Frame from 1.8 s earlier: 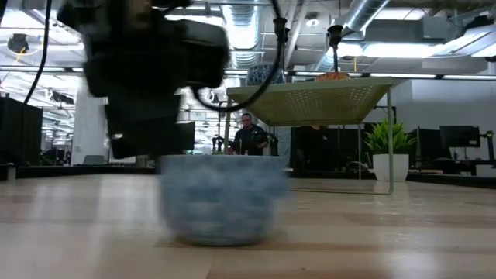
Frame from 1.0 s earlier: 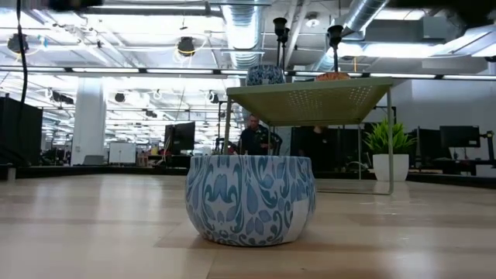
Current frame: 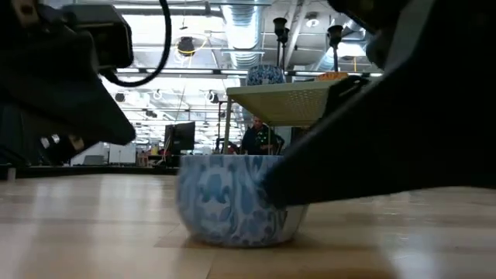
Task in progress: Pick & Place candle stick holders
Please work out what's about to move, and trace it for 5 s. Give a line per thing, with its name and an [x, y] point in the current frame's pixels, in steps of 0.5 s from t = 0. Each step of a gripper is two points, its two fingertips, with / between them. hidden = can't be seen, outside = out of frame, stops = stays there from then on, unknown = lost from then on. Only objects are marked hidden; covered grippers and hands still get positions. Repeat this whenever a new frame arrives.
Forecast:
blue and white patterned candle holder: [242, 200] [217, 198] [214, 194] [228, 133] [261, 102] [299, 81] [337, 60] [343, 64] [338, 69] stops
left gripper: [130, 139]/[60, 161] [153, 163]/[71, 188] [156, 164]/[69, 196] [154, 117]/[77, 170] [150, 77]/[88, 139] [145, 42]/[100, 107] [140, 7]/[112, 76] [139, 0]/[115, 70] [139, 0]/[115, 70] [141, 0]/[117, 64] outside
right gripper: [263, 190]/[298, 151] [193, 233]/[260, 188] [164, 229]/[246, 198] [169, 152]/[265, 157] [211, 114]/[290, 128] [261, 91]/[315, 104] [310, 67]/[341, 80] [319, 74]/[356, 81] [318, 75]/[359, 82] [326, 53]/[357, 71] [338, 0]/[363, 29]

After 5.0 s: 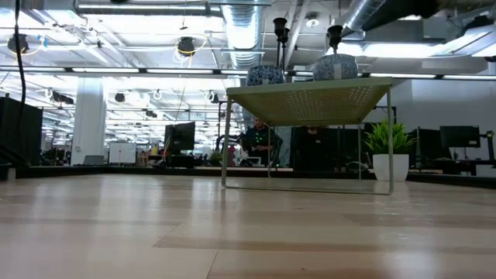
left gripper: outside outside outside outside outside outside outside [22, 53]/[88, 25] [25, 65]/[88, 42] [27, 77]/[87, 60] [28, 80]/[87, 64]
right gripper: [338, 0]/[363, 29] outside outside outside outside [422, 0]/[408, 0] [418, 1]/[403, 15] [412, 2]/[396, 41] [407, 25]/[395, 59] [403, 47]/[393, 76] [402, 51]/[393, 80]

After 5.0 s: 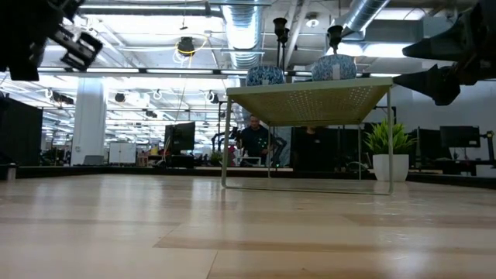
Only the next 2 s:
left gripper: [28, 80]/[87, 64] [26, 73]/[84, 45] stops

